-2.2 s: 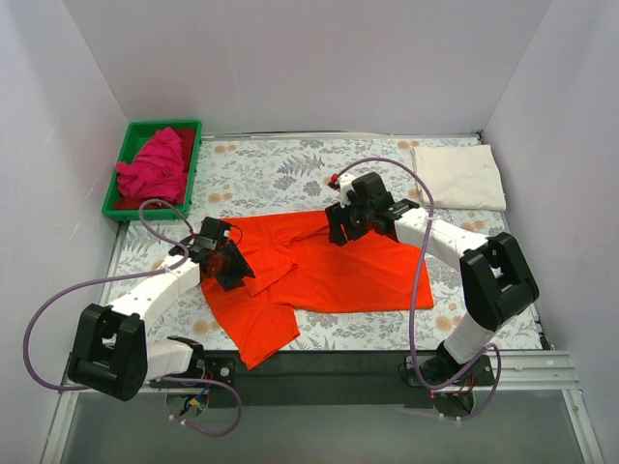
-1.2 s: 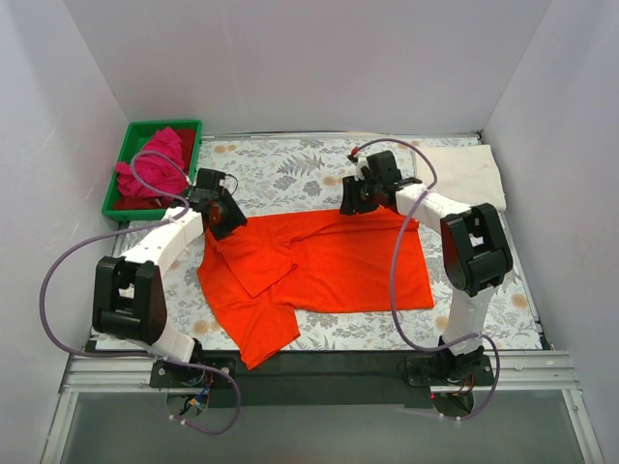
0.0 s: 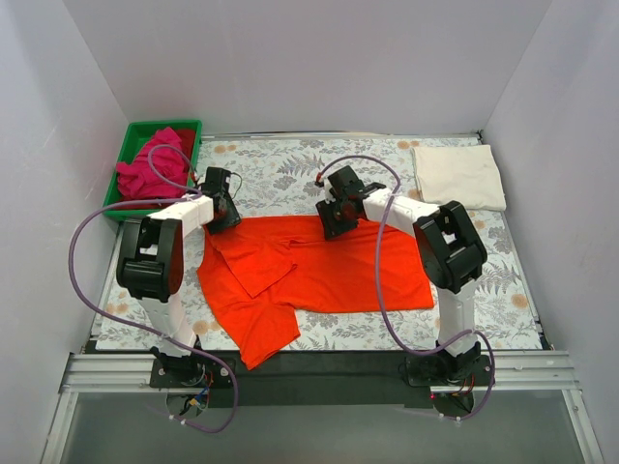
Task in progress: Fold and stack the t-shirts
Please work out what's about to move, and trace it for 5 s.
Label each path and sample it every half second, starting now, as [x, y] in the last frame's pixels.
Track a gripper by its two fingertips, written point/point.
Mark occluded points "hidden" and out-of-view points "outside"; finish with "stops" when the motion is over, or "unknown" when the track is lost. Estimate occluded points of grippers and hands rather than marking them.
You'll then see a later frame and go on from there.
orange t-shirt: [307, 275] [306, 274] [305, 273] [301, 270] [301, 266] [302, 262] [302, 260] [304, 251] [309, 237] stops
robot's left gripper: [220, 231]/[233, 225] [219, 231]/[232, 225] [216, 230]/[229, 224] [212, 222]/[225, 213] [212, 220]/[229, 208] [211, 218]/[229, 205] [212, 225]/[230, 213] [214, 222]/[229, 213] [220, 203]/[235, 193] [216, 200]/[236, 186] [212, 275]/[230, 261]
robot's right gripper: [325, 238]/[335, 234] [333, 249]/[343, 245] [378, 216]/[390, 215] [394, 202]/[406, 203] [396, 204]/[406, 204] [395, 226]/[401, 226] [397, 216]/[404, 216] [392, 210]/[399, 209] [401, 185]/[409, 185] [401, 179]/[417, 179] [408, 244]/[427, 246]

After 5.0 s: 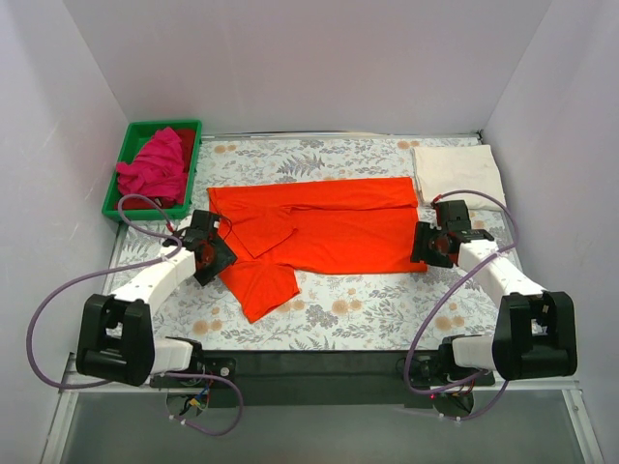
robot's left gripper: [214, 277]/[230, 264] [212, 274]/[226, 262] [217, 269]/[224, 263] [221, 269]/[223, 267] [213, 269]/[216, 267] [212, 256]/[214, 254] [214, 245]/[217, 243] [214, 245]/[217, 243] [206, 248]/[224, 234] [220, 269]/[240, 254] [232, 295]/[248, 284]
robot's right gripper: [413, 260]/[431, 263] [417, 262]/[433, 265] [418, 267]/[431, 270] [425, 269]/[427, 270] [431, 261]/[433, 261] [428, 240]/[430, 241] [424, 235]/[426, 235] [422, 230]/[424, 230] [412, 229]/[424, 231] [332, 242]/[343, 239] [298, 277]/[306, 273]

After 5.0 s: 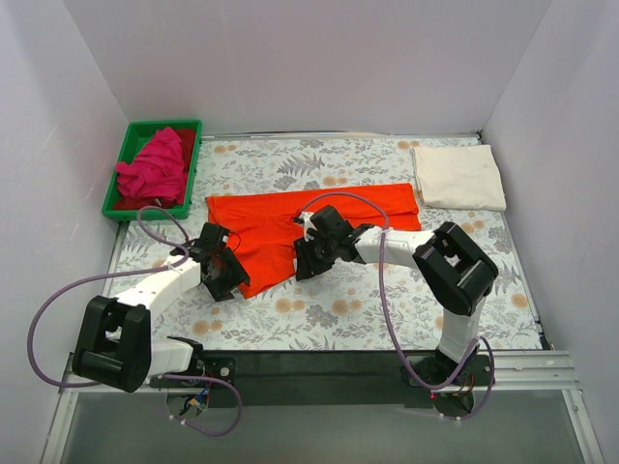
robot's left gripper: [233, 296]/[248, 285] [247, 291]/[250, 289] [250, 242]/[253, 240] [254, 206]/[257, 205] [257, 191]/[259, 190] [252, 198]/[260, 195] [237, 201]/[252, 192] [224, 246]/[234, 239] [221, 245]/[232, 237] [219, 244]/[231, 236] [220, 238]/[233, 229]
robot's right gripper: [296, 278]/[305, 274] [288, 275]/[290, 274] [285, 245]/[286, 245] [289, 213]/[290, 212] [291, 207]/[292, 206] [302, 213]/[310, 210] [324, 226]/[332, 223] [329, 234]/[337, 231] [385, 214]/[393, 214] [407, 231]/[416, 233] [419, 233]/[428, 236]

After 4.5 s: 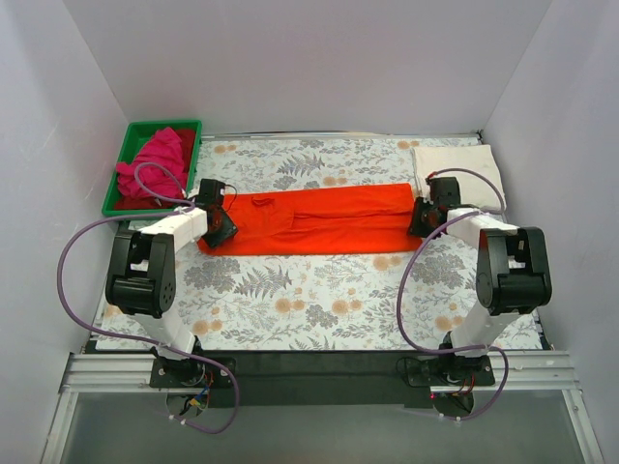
robot's left gripper: [219, 244]/[230, 236] [222, 234]/[235, 225] [248, 212]/[256, 208] [255, 194]/[263, 189] [226, 219]/[242, 209] [210, 250]/[224, 241] [209, 233]/[222, 225] [219, 187]/[233, 181] [220, 173]/[240, 166] [227, 160]/[251, 150] [261, 197]/[278, 190]
robot's right gripper: [408, 233]/[417, 234] [418, 232]/[428, 235] [402, 232]/[413, 235] [399, 232]/[411, 235] [387, 245]/[398, 246] [392, 244]/[403, 244] [395, 261]/[406, 262] [357, 300]/[368, 297] [323, 326]/[332, 319] [339, 301]/[351, 293] [365, 293]/[382, 286]

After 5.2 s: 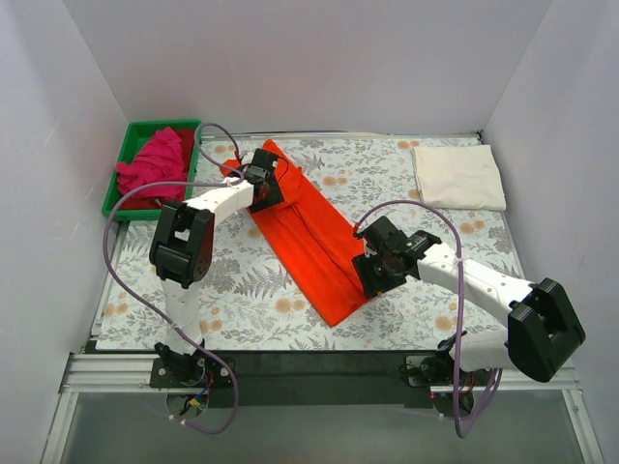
orange t-shirt: [305, 232] [299, 226] [295, 221] [295, 221] [295, 221] [295, 221] [295, 221] [297, 223] [302, 243] [300, 239] [295, 228]
robot's left gripper: [262, 208]/[276, 203] [259, 197]/[273, 194] [252, 208]/[274, 201] [271, 292]/[293, 283] [290, 310]/[311, 303] [299, 311]/[313, 308] [305, 312]/[314, 310] [308, 312]/[311, 311] [305, 342]/[309, 341] [290, 294]/[293, 293] [267, 257]/[270, 256]
robot's right gripper: [366, 296]/[382, 289] [362, 296]/[377, 289] [367, 274]/[382, 269] [370, 260]/[382, 258] [371, 265]/[382, 264] [372, 268]/[383, 267] [371, 270]/[380, 269] [374, 274]/[376, 273] [383, 288]/[384, 288] [364, 241]/[365, 241] [337, 210]/[338, 210]

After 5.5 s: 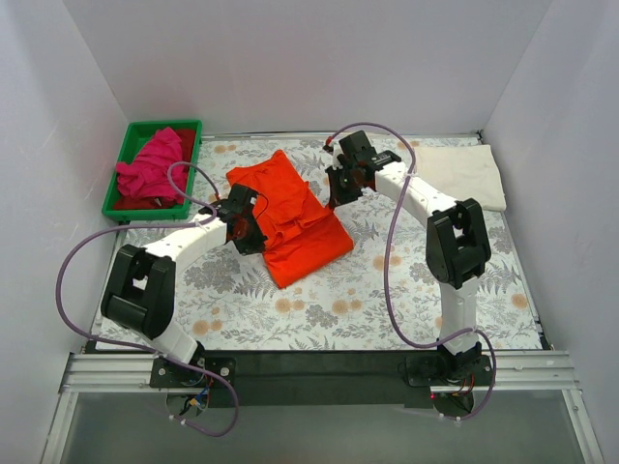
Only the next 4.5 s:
robot's left gripper: [261, 250]/[264, 249] [260, 243]/[262, 242] [256, 247]/[264, 243] [246, 237]/[268, 225] [247, 259]/[270, 248] [260, 257]/[267, 254] [265, 245]/[270, 243] [249, 213]/[255, 209] [242, 221]/[256, 210] [245, 238]/[258, 229]
robot's right gripper: [330, 206]/[332, 206] [330, 206]/[331, 206] [328, 207]/[332, 206] [317, 219]/[324, 217] [298, 210]/[304, 207] [308, 201]/[315, 198] [325, 219]/[332, 216] [331, 234]/[338, 231] [315, 216]/[319, 214] [296, 215]/[300, 214]

